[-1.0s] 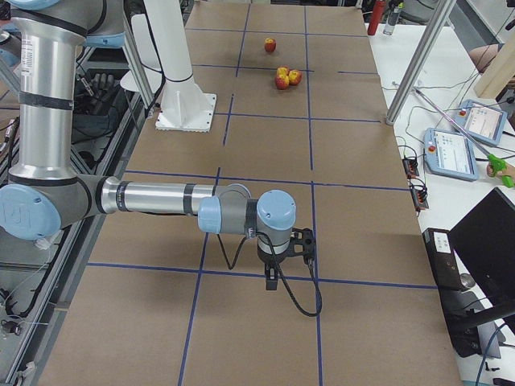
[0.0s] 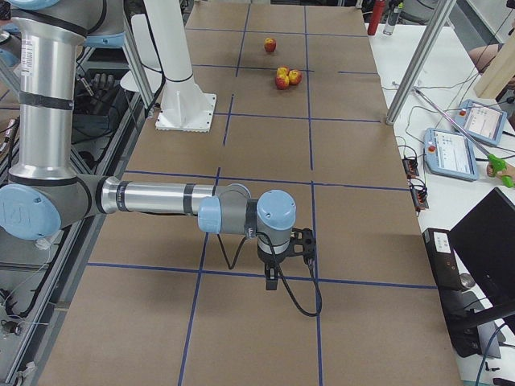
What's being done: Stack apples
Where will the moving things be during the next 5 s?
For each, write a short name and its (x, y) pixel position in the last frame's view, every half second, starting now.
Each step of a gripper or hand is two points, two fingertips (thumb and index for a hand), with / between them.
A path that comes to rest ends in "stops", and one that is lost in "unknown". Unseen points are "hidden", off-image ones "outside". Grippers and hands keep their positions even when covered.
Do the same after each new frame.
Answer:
red-yellow apple: (270, 45) (270, 45) (270, 45) (269, 45) (269, 45) (269, 45) (269, 46) (270, 46) (271, 46) (282, 53) (283, 62)
right gripper: outside outside (274, 43)/(274, 37) (273, 45)/(273, 39) (271, 48)/(271, 41) (270, 48)/(270, 42) (269, 47)/(269, 43) (270, 48)/(270, 43) (271, 48)/(271, 44) (282, 55)/(282, 49) (283, 66)/(284, 59)
human hand: (501, 163)/(489, 170) (500, 163)/(489, 169) (499, 163)/(488, 168) (501, 161)/(491, 167) (504, 158)/(499, 167) stops

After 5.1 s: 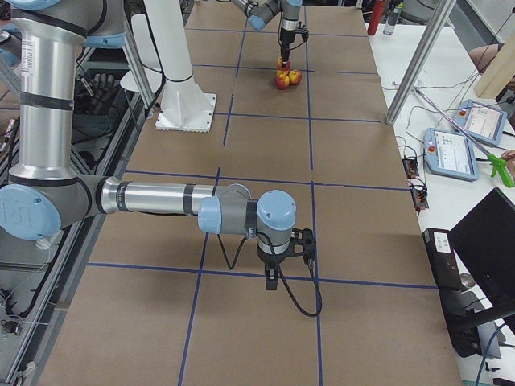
right gripper: (283, 68)/(284, 61) (285, 70)/(286, 64) (286, 70)/(286, 64) (286, 71)/(286, 64) (287, 55)/(287, 49) (290, 33)/(290, 28) (292, 12)/(292, 6) outside outside outside outside

